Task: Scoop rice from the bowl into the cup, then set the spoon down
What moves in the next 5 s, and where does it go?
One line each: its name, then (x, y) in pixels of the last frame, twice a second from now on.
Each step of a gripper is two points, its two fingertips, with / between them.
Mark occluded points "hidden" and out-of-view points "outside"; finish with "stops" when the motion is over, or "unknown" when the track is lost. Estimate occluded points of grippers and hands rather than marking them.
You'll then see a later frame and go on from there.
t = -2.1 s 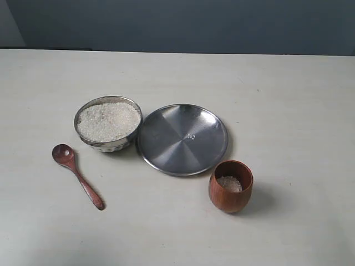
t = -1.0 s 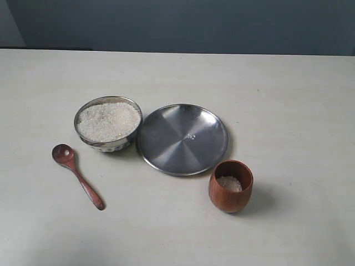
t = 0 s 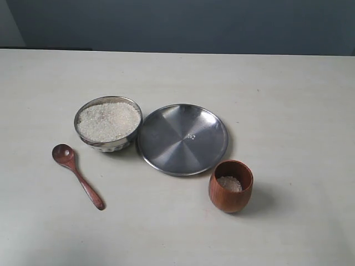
black robot gripper: outside outside outside outside outside (65, 166)/(60, 176) (68, 169)/(63, 178) (84, 169)/(77, 179) (99, 166)/(86, 178) (108, 172)/(97, 181) (103, 183)/(90, 190)

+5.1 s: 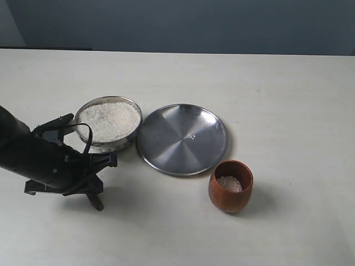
dark red wooden spoon: (77, 174) (62, 180) (53, 182) (49, 181) (46, 180) (44, 180) (44, 180) (44, 180) (35, 168) (9, 142) (27, 132)
black robot gripper: (102, 186)/(89, 192) (74, 192)/(60, 192) (54, 198)/(40, 194) (46, 203)/(32, 196) (38, 208)/(25, 198) (33, 211)/(20, 199) (31, 209)/(21, 200) (28, 207)/(21, 200) (18, 190)/(13, 185) (1, 158)/(0, 153) (16, 145)/(16, 140)

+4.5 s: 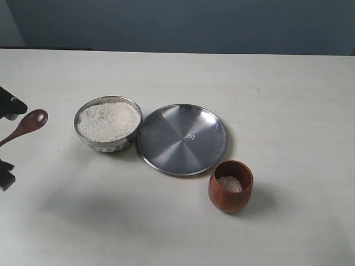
dark red wooden spoon: (7, 140) (29, 131) (50, 122) (70, 118) (84, 120) (86, 121) (83, 121) (79, 120) (75, 118) (75, 115) (78, 111)
black robot gripper: (0, 156)/(0, 151) (18, 145)/(17, 139) (35, 133)/(34, 127) (53, 126)/(52, 119) (66, 124)/(66, 117) (67, 123)/(67, 117) (64, 123)/(64, 116) (60, 122)/(59, 115) (55, 121)/(54, 115) (55, 119)/(54, 113) (57, 118)/(55, 112)

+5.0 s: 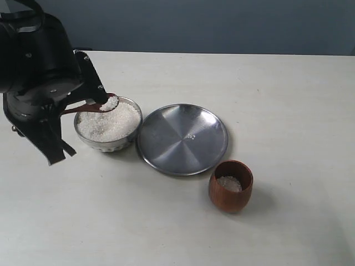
dark red wooden spoon: (75, 110) (115, 124) (156, 138) (186, 146) (199, 147) (202, 152) (203, 152) (202, 155) (201, 159) (202, 158) (204, 150)
black robot gripper: (54, 117)/(53, 111) (93, 129)/(92, 123) (132, 141)/(132, 134) (161, 148)/(161, 141) (174, 149)/(174, 142) (176, 151)/(177, 144) (177, 150)/(178, 142) (176, 150)/(178, 143) (174, 153)/(176, 146) (176, 153)/(177, 145) (177, 147)/(178, 139)

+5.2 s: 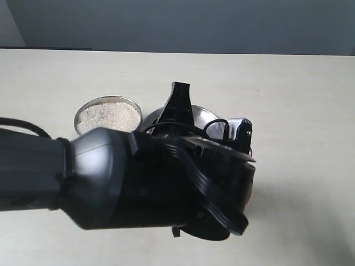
dark red wooden spoon: (204, 146) (203, 161) (204, 153) (204, 145) (198, 144) (191, 143) (193, 137) (196, 140) (198, 143) (199, 144) (200, 149)
black robot gripper: (176, 144)/(178, 136) (176, 155)/(178, 148) (177, 148)/(179, 141) (177, 141)/(179, 134) (171, 140)/(173, 133) (165, 139)/(168, 132) (167, 133)/(169, 126) (169, 136)/(171, 129) (170, 139)/(172, 132) (170, 140)/(172, 133) (171, 144)/(173, 136)

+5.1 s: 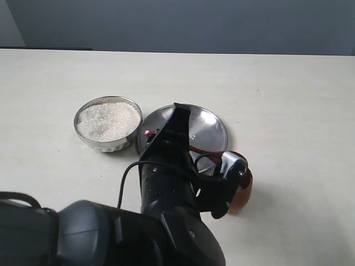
dark red wooden spoon: (200, 151) (204, 159) (193, 156) (197, 155) (204, 151) (201, 148) (195, 147) (191, 148) (190, 141) (195, 131) (180, 104)
black robot gripper: (172, 145)/(174, 137) (175, 152)/(178, 145) (166, 149)/(169, 141) (170, 145)/(173, 139) (176, 139)/(180, 133) (173, 137)/(177, 131) (168, 137)/(171, 130) (164, 138)/(167, 131) (161, 137)/(162, 130) (168, 138)/(166, 131) (161, 124)/(156, 119)

